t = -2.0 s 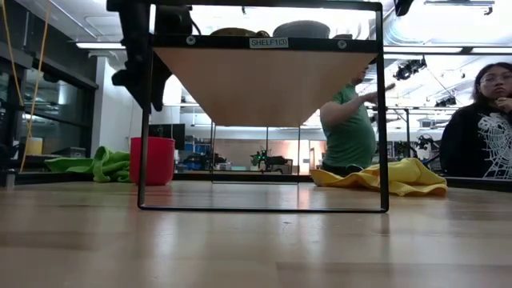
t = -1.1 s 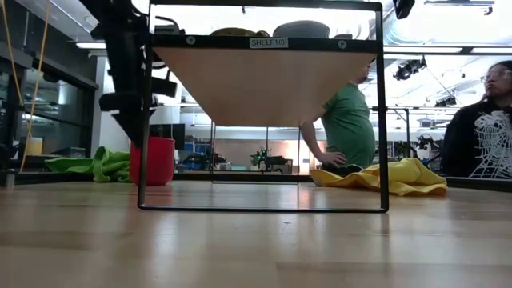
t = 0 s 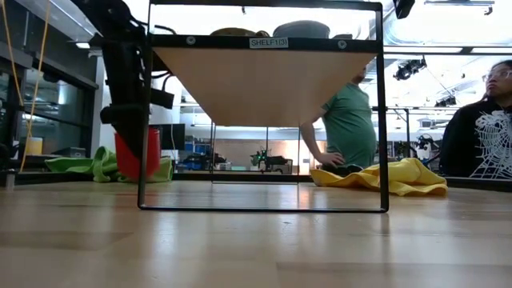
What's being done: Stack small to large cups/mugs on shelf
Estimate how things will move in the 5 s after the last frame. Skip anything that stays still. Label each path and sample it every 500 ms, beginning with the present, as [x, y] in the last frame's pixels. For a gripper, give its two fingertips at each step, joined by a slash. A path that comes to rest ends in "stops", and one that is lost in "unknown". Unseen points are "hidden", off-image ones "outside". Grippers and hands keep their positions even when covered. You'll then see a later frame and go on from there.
red mug: [138, 154] [133, 78] hidden hidden hidden hidden hidden hidden [183, 23] [196, 33] [214, 34]
robot's left gripper: [140, 156]/[140, 156] [144, 76]/[144, 76] outside outside outside outside outside outside [206, 7]/[206, 7] [225, 32]/[225, 32] [242, 41]/[243, 40]

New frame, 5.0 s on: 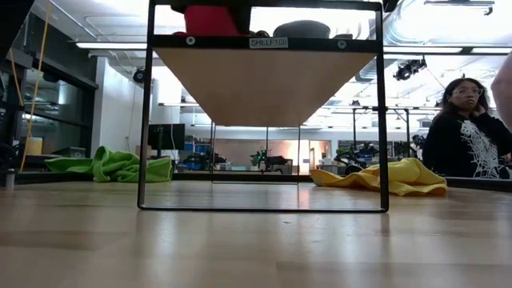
robot's left gripper: [242, 41]/[243, 40] [240, 43]/[254, 35] [236, 35]/[256, 21] outside outside outside outside outside outside outside outside

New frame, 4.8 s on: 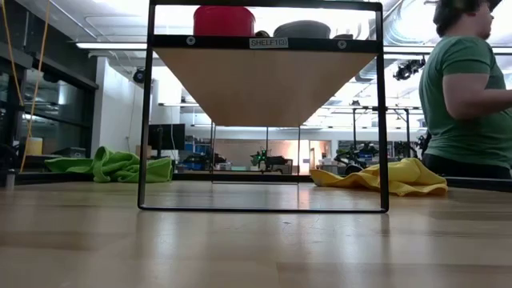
robot's right gripper: outside outside outside outside outside outside outside outside outside [346, 9]/[346, 9] [347, 25]/[347, 25]

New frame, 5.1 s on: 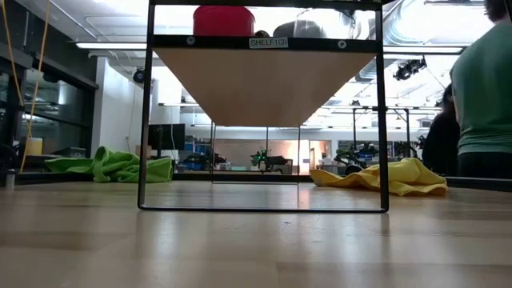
robot's right gripper: [345, 27]/[345, 27] [334, 22]/[340, 28] [335, 17]/[343, 25] outside outside outside outside outside outside stops

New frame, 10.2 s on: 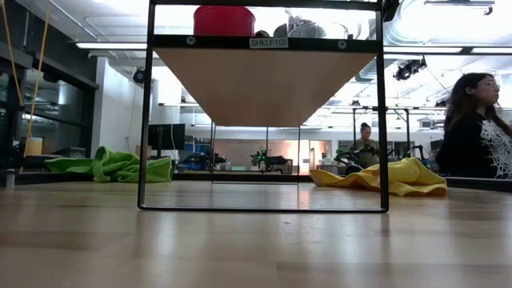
translucent plastic cup: hidden hidden hidden hidden hidden hidden hidden hidden hidden [214, 4] [203, 8]

